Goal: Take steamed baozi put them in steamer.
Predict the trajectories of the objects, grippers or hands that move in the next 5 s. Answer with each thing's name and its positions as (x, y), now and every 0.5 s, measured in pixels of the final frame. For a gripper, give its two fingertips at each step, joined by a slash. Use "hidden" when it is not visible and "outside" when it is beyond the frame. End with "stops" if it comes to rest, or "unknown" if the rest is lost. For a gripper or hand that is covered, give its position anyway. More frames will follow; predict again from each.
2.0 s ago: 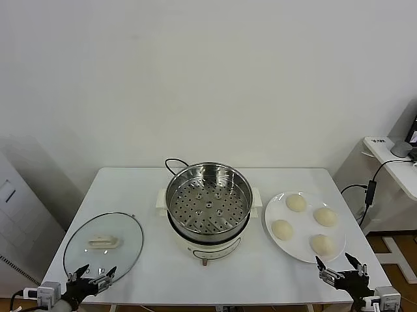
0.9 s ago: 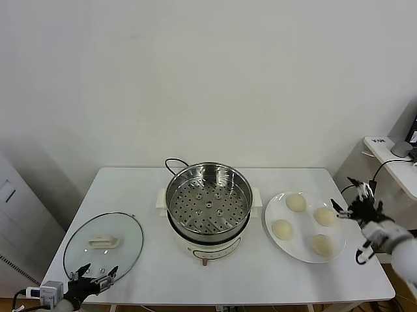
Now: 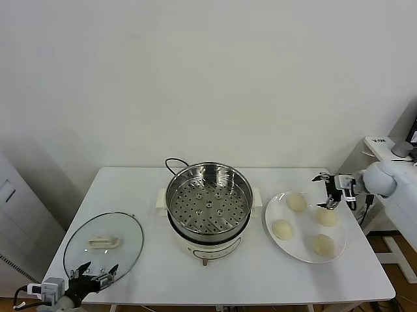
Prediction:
white baozi: (296, 203) (296, 203) (296, 203) (294, 194) (288, 172) (244, 143) (220, 159) (214, 175) (211, 184) stops
robot's right gripper: (312, 183)/(316, 206) (301, 189)/(308, 209) (297, 195)/(303, 213) (298, 195)/(302, 206) (282, 159)/(288, 171) (232, 140)/(243, 149) (213, 160)/(226, 166) (207, 178)/(221, 181) (207, 184)/(221, 187) (203, 183)/(226, 188) (224, 161)/(248, 170)

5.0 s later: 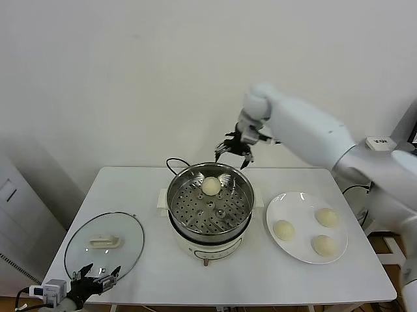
white baozi: (283, 229) (283, 229) (283, 229) (283, 229) (283, 229) (283, 217) (283, 201) (283, 185) (248, 169) (211, 176) (196, 190)
robot's right gripper: (224, 161)/(248, 170) (263, 168)/(282, 186) (282, 190)/(296, 211) (282, 208)/(294, 230) (282, 217)/(293, 238) (282, 224)/(289, 239) (289, 219)/(294, 230) (285, 182)/(289, 194) (245, 165)/(247, 177) (213, 175)/(213, 186) (200, 188)/(200, 200)

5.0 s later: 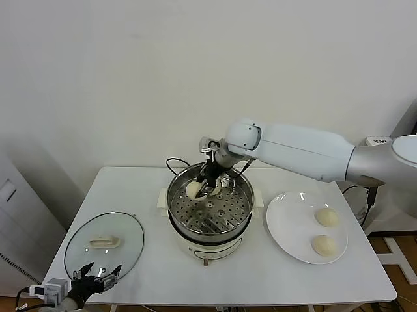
white baozi: (196, 190) (191, 198) (190, 201) stops
white baozi: (324, 245) (324, 245) (324, 245) (324, 245) (324, 245) (324, 245) (324, 245) (324, 245) (321, 235) (281, 174) (234, 174)
robot's right gripper: (200, 188)/(200, 200) (196, 195)/(196, 210) (210, 176)/(212, 198) (272, 172)/(281, 195) (307, 197)/(320, 220) (316, 217)/(331, 239) (319, 230)/(334, 252) (322, 240)/(330, 252) (319, 226)/(326, 237) (275, 167)/(284, 178) (220, 168)/(232, 176)

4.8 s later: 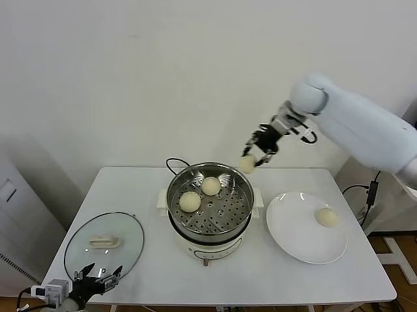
white baozi: (248, 164) (212, 189) (212, 216) (213, 224) stops
robot's right gripper: (240, 160)/(250, 169) (207, 187)/(220, 193) (207, 216)/(221, 218) (207, 230)/(224, 230) (205, 199)/(231, 203) (256, 148)/(277, 164) (308, 161)/(324, 180) (319, 188)/(332, 208) (323, 203)/(335, 223) (325, 209)/(334, 226) (328, 210)/(333, 220)

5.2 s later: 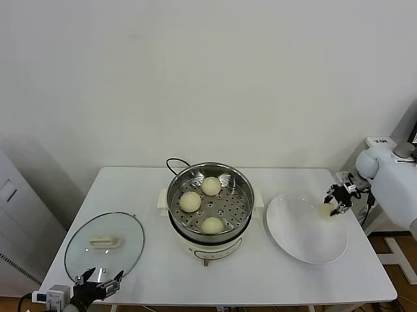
white baozi: (327, 210) (306, 179) (274, 166) (251, 175) (238, 189) (234, 201) stops
robot's left gripper: (94, 270)/(121, 272) (94, 270)/(121, 271) (94, 268)/(121, 270) (94, 269)/(121, 271) (94, 269)/(120, 271) (94, 270)/(120, 272) (95, 270)/(121, 272) (94, 266)/(120, 267) (90, 254)/(117, 255) (80, 240)/(108, 242) (65, 231)/(93, 240)
robot's right gripper: (327, 205)/(332, 215) (306, 174)/(310, 185) (276, 161)/(279, 172) (248, 165)/(249, 177) (242, 183)/(243, 194) (237, 195)/(238, 207) (236, 188)/(236, 210) (236, 163)/(230, 184) (264, 129)/(248, 142) (299, 143)/(278, 149) (324, 179)/(301, 180)

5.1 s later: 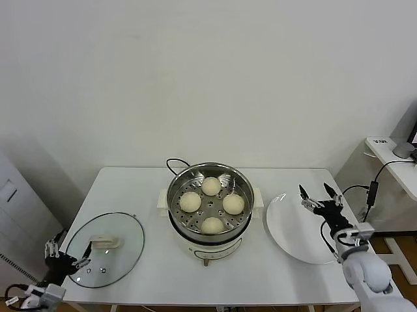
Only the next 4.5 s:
glass lid with cream handle: (104, 250) (104, 250) (104, 250) (104, 250) (98, 235) (92, 220) (104, 206) (128, 191) (157, 185) (179, 187)
robot's left gripper: (64, 231)/(91, 242) (80, 232)/(93, 249) (93, 230)/(98, 246) (99, 224)/(102, 239) (102, 227)/(104, 234) (93, 217)/(94, 218) (91, 177)/(92, 178) (122, 165)/(122, 167) (154, 162)/(154, 163) (179, 165)/(180, 166)
robot's right gripper: (327, 185)/(304, 185) (337, 201)/(313, 199) (337, 208)/(313, 206) (338, 209)/(314, 207) (341, 207)/(318, 204) (344, 206)/(320, 203) (342, 202)/(318, 200) (337, 200)/(313, 199) (334, 202)/(311, 202) (334, 204)/(311, 203)

